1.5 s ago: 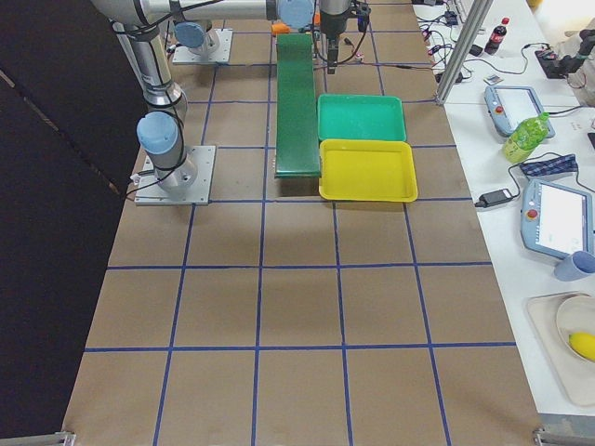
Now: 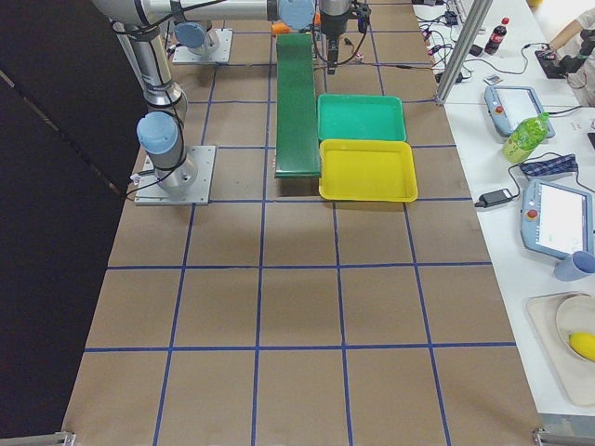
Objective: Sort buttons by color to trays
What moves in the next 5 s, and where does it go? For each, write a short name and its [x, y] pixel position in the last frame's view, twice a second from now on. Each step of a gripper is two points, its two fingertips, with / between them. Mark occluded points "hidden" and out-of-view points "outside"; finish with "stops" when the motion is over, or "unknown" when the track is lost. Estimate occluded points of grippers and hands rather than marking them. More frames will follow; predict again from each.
orange cylinder with white print: [315, 19] [315, 19] [315, 19] [315, 19] [315, 19] [315, 19] [315, 18] [312, 19] [308, 23] [303, 28] [301, 31]
robot's left gripper: outside outside outside outside/[323, 4] [315, 6]/[322, 17] [311, 14]/[319, 25] [312, 18]/[316, 24] [312, 10]/[316, 16] [303, 7]/[310, 11] [297, 21]/[306, 24] [291, 28]/[300, 31]

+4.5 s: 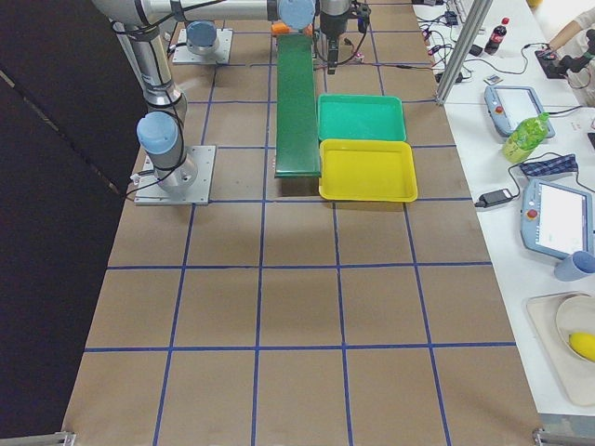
orange cylinder with white print: [303, 28] [301, 31] [299, 35] [298, 37] [298, 39] [298, 41] [299, 43] [299, 45] [299, 47] stops
robot's left gripper: [296, 22]/[305, 25] [291, 28]/[300, 31] [290, 29]/[300, 31] [290, 32]/[300, 34] [289, 31]/[301, 34] [291, 22]/[306, 25] outside outside [281, 7]/[289, 15] [275, 15]/[283, 23] [276, 21]/[285, 29]

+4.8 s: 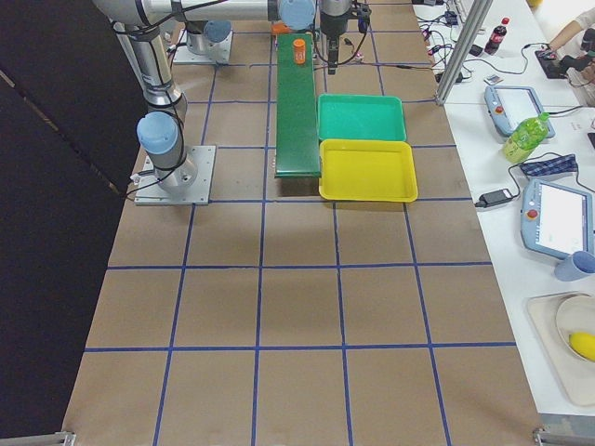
orange cylinder with white print: [299, 51] [299, 54] [299, 57] [299, 59] [299, 62] [299, 64] [299, 67] [300, 70] [300, 73] [300, 76] [300, 79]
plain orange cylinder: [282, 28] [283, 26] [285, 25] [295, 24] [297, 27] [297, 29] [295, 36] [295, 40] [296, 43] [296, 45] [297, 48]
robot's left gripper: [275, 19]/[284, 27] [277, 25]/[286, 31] [282, 23]/[288, 27] [294, 7]/[301, 10] [299, 15]/[308, 18] [295, 27]/[303, 30] [289, 33]/[298, 37] [295, 20]/[310, 26] [301, 0]/[312, 8] [302, 3]/[312, 11] [300, 11]/[310, 20]

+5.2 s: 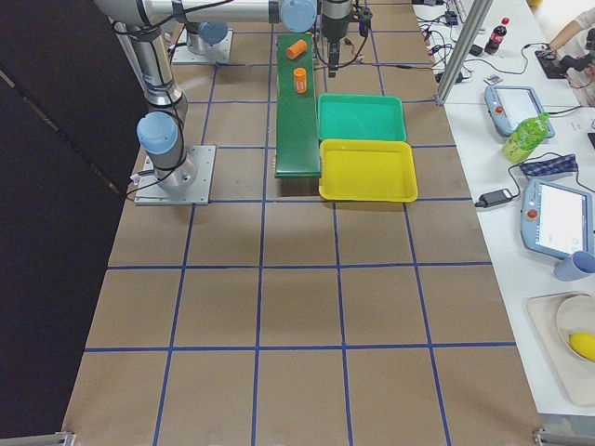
orange cylinder with white print: [300, 80] [300, 83] [300, 86] [300, 89] [300, 92] [301, 95] [301, 98] [301, 102] [301, 105] [301, 108] [301, 111]
plain orange cylinder: [297, 49] [297, 52] [297, 55] [297, 57] [297, 59] [297, 62] [297, 65] [297, 67] [297, 70] [297, 73] [297, 76]
green push button: hidden hidden [324, 27] [315, 23] [305, 20] [300, 28] [296, 36] [296, 39] [297, 41] stops
robot's left gripper: [300, 14]/[310, 22] [301, 21]/[308, 27] [303, 19]/[307, 22] [308, 4]/[311, 8] [308, 14]/[309, 19] [295, 27]/[296, 32] [297, 27]/[297, 34] [305, 14]/[306, 23] [322, 10]/[327, 20] [333, 22]/[340, 32] [331, 28]/[339, 37]

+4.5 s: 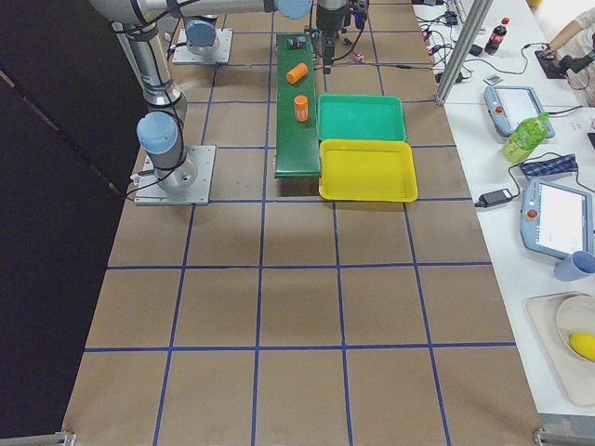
orange cylinder with white print: [301, 108] [301, 111] [301, 115] [301, 118] [302, 121] [302, 124] [302, 127] [302, 131] [302, 135] [303, 138] [303, 142]
plain orange cylinder: [297, 73] [297, 76] [297, 79] [297, 81] [297, 84] [297, 86] [297, 89] [297, 92] [297, 96] [297, 98] [298, 102]
green push button: [297, 43] [297, 45] [297, 47] [297, 50] [297, 52] [297, 54] [297, 57] [297, 60] [297, 63] [297, 65] [297, 68]
yellow push button: [345, 41] [343, 40] [341, 39] [332, 35] [317, 29] [307, 29] [301, 32] [299, 38] [299, 42] stops
robot's left gripper: [334, 23]/[341, 33] [331, 28]/[339, 37] [330, 34]/[336, 41] [335, 32]/[338, 35] [335, 26]/[338, 29] [312, 30]/[314, 33] [299, 32]/[301, 35] [296, 30]/[299, 37] [308, 14]/[312, 23] [317, 15]/[321, 23] [317, 21]/[318, 30]

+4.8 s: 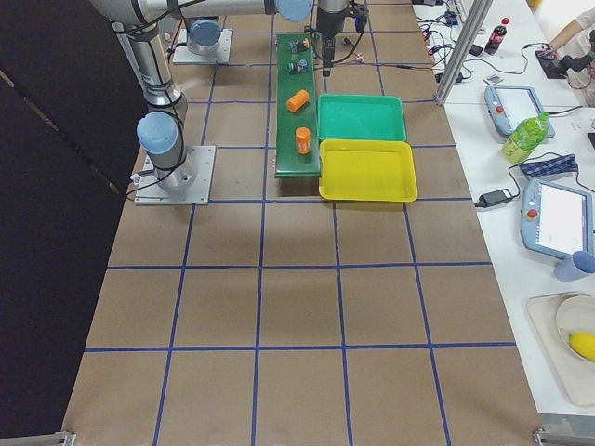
orange cylinder with white print: [303, 140] [303, 144] [304, 148] [304, 152] [305, 156] [305, 160] [305, 170] [304, 181] [304, 192] stops
plain orange cylinder: [297, 100] [298, 104] [298, 107] [298, 110] [298, 113] [298, 116] [298, 120] [298, 124] [298, 127] [299, 131] [299, 134]
green push button: [297, 67] [297, 70] [297, 72] [297, 75] [297, 78] [297, 81] [298, 84] [298, 87] [298, 89] [299, 92] [299, 95]
yellow push button: [299, 46] [299, 48] [299, 51] [299, 53] [299, 56] [299, 59] hidden hidden hidden hidden hidden
robot's left gripper: [318, 20]/[320, 28] [317, 23]/[318, 33] [315, 27]/[317, 36] [314, 27]/[315, 37] [314, 27]/[316, 35] [318, 19]/[324, 26] [305, 27]/[316, 33] [294, 33]/[307, 38] [293, 34]/[307, 39] [300, 25]/[316, 29] [309, 7]/[320, 15]
robot's right gripper: [326, 58]/[327, 76] [325, 58]/[326, 76] [324, 59]/[325, 76] [322, 60]/[322, 77] [320, 59]/[321, 76] [313, 61]/[313, 78] [300, 66]/[300, 83] [294, 78]/[294, 95] [289, 88]/[289, 105] [289, 100]/[291, 117] [289, 102]/[291, 119]

